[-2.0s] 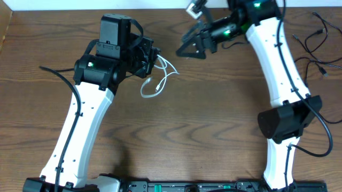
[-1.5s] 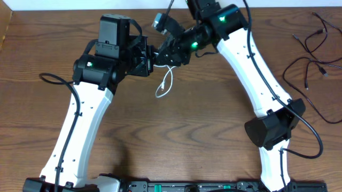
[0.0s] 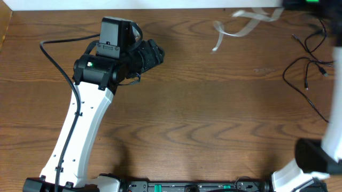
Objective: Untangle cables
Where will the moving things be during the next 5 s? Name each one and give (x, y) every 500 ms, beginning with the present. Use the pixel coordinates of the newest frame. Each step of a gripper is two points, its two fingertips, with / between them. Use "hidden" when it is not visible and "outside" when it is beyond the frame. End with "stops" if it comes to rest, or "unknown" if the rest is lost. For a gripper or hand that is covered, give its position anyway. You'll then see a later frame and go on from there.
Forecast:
white cable: (247, 25) (304, 62) (333, 105) (339, 93) stops
robot's left gripper: (147, 61)/(163, 53) (144, 61)/(160, 52) (144, 61)/(160, 52) (144, 61)/(160, 52) (143, 62)/(161, 54) (138, 60)/(165, 64) stops
robot's right gripper: outside outside outside outside outside (304, 31)/(336, 35) (317, 46)/outside (315, 55)/outside (300, 32)/outside (265, 68)/(303, 59) (247, 103)/(278, 94)

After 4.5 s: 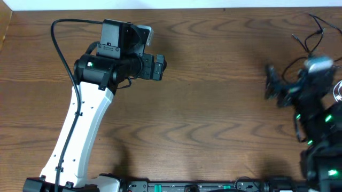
robot's left gripper: (138, 59)/(165, 65) (138, 59)/(165, 65) (138, 59)/(165, 65) (138, 59)/(165, 65) (138, 61)/(164, 67) (120, 56)/(150, 62) (98, 79)/(128, 82) (99, 100)/(128, 102) (98, 109)/(126, 108) stops
robot's right gripper: (265, 68)/(303, 59) (247, 103)/(278, 94) (241, 113)/(270, 105) stops

